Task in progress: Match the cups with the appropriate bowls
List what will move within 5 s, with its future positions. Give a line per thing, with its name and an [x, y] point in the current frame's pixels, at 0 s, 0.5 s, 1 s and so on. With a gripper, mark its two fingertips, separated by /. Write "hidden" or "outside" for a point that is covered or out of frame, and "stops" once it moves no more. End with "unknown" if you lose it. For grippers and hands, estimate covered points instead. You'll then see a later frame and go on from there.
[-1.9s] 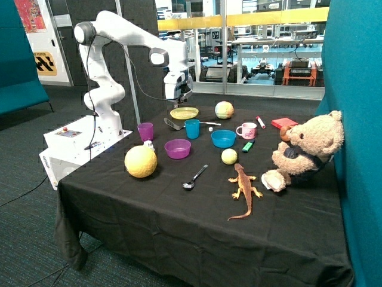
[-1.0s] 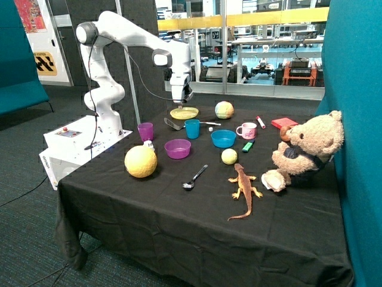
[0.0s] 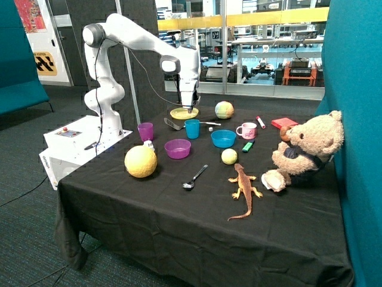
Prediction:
gripper: [191, 113]/[192, 110] [189, 116]/[190, 113] [186, 121]/[187, 117] [185, 123]/[187, 120] [187, 124]/[189, 121] [190, 125]/[191, 122] [191, 126]/[193, 123] [190, 129]/[192, 126] stops

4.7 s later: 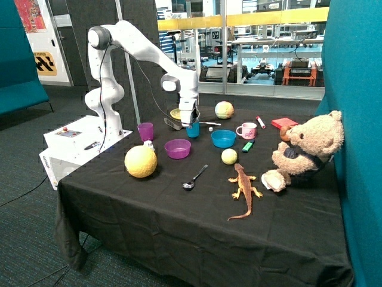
blue plastic cup: [193, 128] [192, 126] [193, 124] [200, 121] [205, 120] [210, 120] [214, 120] [216, 122] [219, 123] [219, 127] [220, 132]
gripper: [191, 128]/[191, 128] [190, 128]/[190, 128] [191, 123]/[191, 123] [198, 119]/[199, 119] [204, 118]/[204, 118] [207, 120]/[207, 120] [212, 119]/[213, 118] [214, 121]/[215, 121] [216, 121]/[216, 121] [216, 126]/[216, 125] [216, 132]/[216, 132]

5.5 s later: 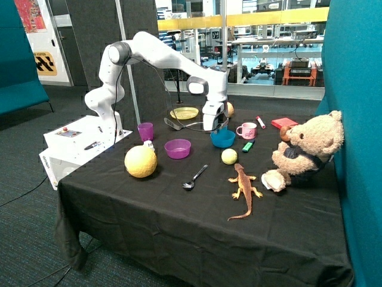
gripper: [217, 133]/[217, 133] [216, 133]/[217, 132] [211, 134]/[215, 130] [208, 126]/[212, 121] [198, 116]/[202, 111] [185, 113]/[188, 109] [167, 112]/[171, 108] [156, 111]/[161, 107] [146, 114]/[150, 110] [138, 120]/[144, 116] [136, 125]/[142, 121]

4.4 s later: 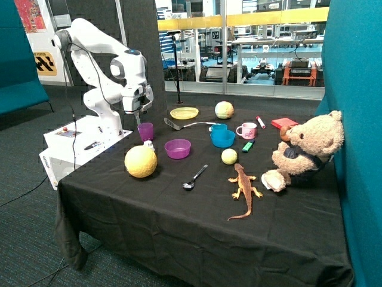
purple plastic cup: [146, 132] [146, 132] [146, 132] [146, 132] [146, 132] [146, 132] [146, 132] [147, 132] [148, 132] [150, 129] [156, 124]
gripper: [140, 118]/[145, 114] [136, 124]/[142, 120] [137, 127]/[143, 123] [137, 129]/[143, 125] [139, 131]/[144, 127] [141, 133]/[146, 129] [142, 134]/[147, 130] [144, 132]/[145, 132] [145, 132]/[145, 131] [146, 129]/[147, 129] [152, 123]/[152, 123]

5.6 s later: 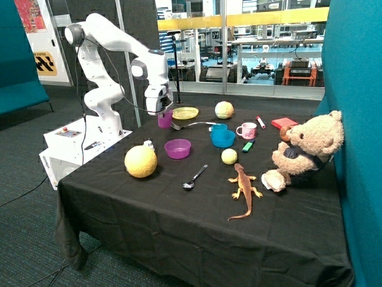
purple plastic cup: [165, 118] [171, 120] [175, 122] [178, 128] [178, 135] [178, 143] [179, 144] [178, 144] [177, 143] stops
gripper: [162, 118]/[163, 118] [170, 117]/[170, 117] [173, 120]/[173, 120] [175, 126]/[175, 126] [174, 134]/[175, 133] [174, 142]/[175, 142] [176, 144]/[176, 144] [176, 144]/[176, 143] [173, 143]/[173, 143] stops

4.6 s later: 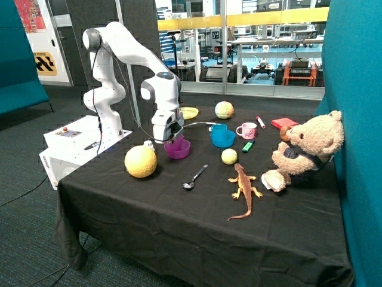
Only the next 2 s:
gripper: [171, 143]/[172, 143] [169, 144]/[173, 141] [165, 143]/[172, 136] [162, 136]/[170, 129] [160, 125]/[168, 118]

